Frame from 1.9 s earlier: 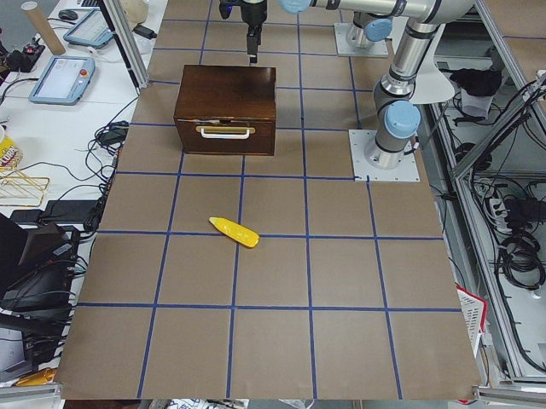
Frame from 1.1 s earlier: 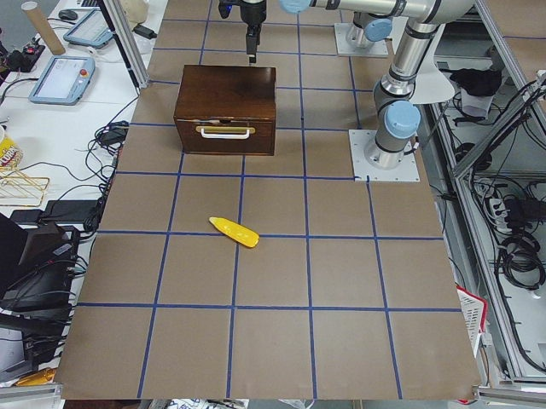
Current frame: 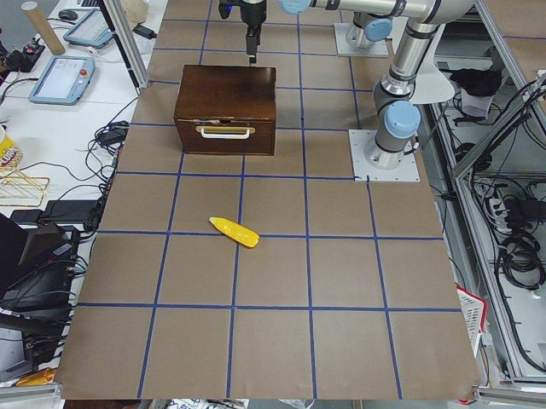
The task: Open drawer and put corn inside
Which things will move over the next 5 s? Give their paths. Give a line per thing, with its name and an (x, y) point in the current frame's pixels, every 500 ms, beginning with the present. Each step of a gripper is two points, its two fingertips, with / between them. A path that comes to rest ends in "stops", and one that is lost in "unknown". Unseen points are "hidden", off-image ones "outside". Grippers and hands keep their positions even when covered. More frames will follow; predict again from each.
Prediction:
robot's left gripper: (253, 63)/(257, 47) (254, 63)/(257, 47) (248, 64)/(249, 45) (241, 92)/(243, 72) (237, 124)/(241, 103) (227, 143)/(233, 122) (225, 155)/(230, 133) stops

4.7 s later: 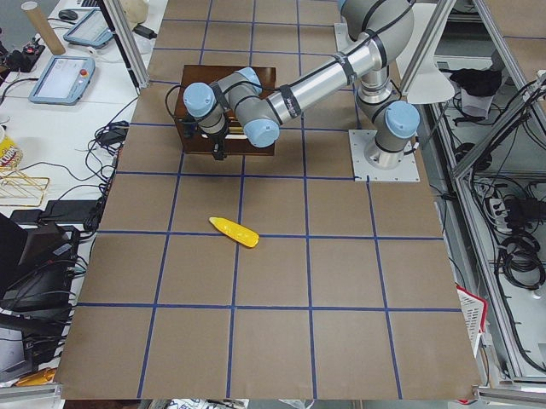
wooden drawer with white handle: (225, 130) (225, 130) (225, 130) (225, 132) (225, 133) (225, 135) (225, 139) (226, 141) stops
robot's left gripper: (224, 156)/(228, 133) (224, 156)/(227, 133) (222, 158)/(226, 135) (222, 159)/(225, 137) (221, 161)/(223, 138) (222, 166)/(223, 143) (222, 174)/(222, 151) (223, 180)/(223, 156) (224, 185)/(224, 161) stops

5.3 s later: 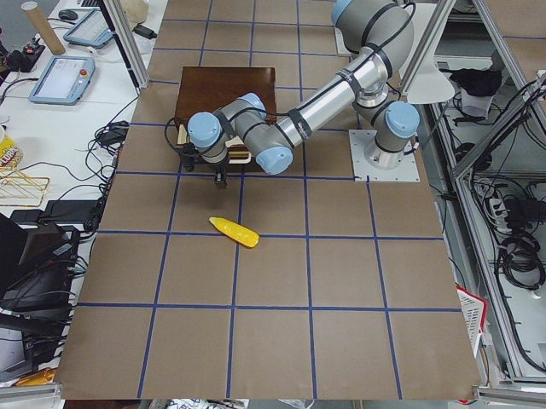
yellow corn cob: (235, 232) (235, 232) (235, 232) (235, 232) (235, 232) (235, 232) (235, 232) (234, 232) (233, 233) (225, 220) (217, 204)
robot's left gripper: (224, 184)/(224, 160) (225, 189)/(226, 165) (225, 202)/(229, 178) (226, 219)/(235, 196) (227, 236)/(240, 215) (230, 244)/(244, 223) (231, 245)/(245, 224) (234, 242)/(243, 229) (236, 238)/(240, 233) (230, 230)/(234, 225) (220, 208)/(224, 204)

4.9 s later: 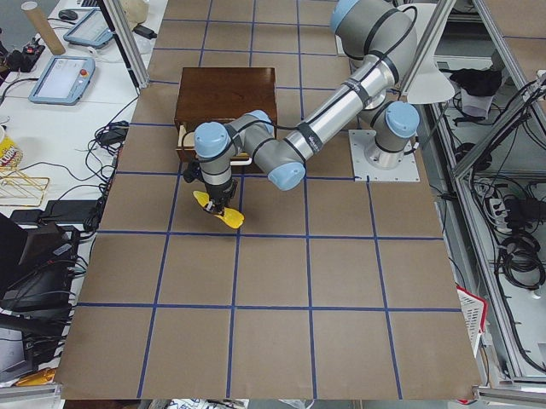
yellow corn cob: (219, 210) (212, 188) (207, 147) (210, 132) (216, 128) (222, 135) (226, 141) stops
robot's left gripper: (222, 215)/(226, 210) (213, 182)/(216, 178) (212, 144)/(214, 139) (219, 127)/(219, 123) (224, 130)/(224, 126) (226, 136)/(226, 128) (225, 138)/(225, 120) (227, 125)/(227, 106) (236, 93)/(236, 75) (247, 65)/(249, 48) (247, 62)/(248, 46)

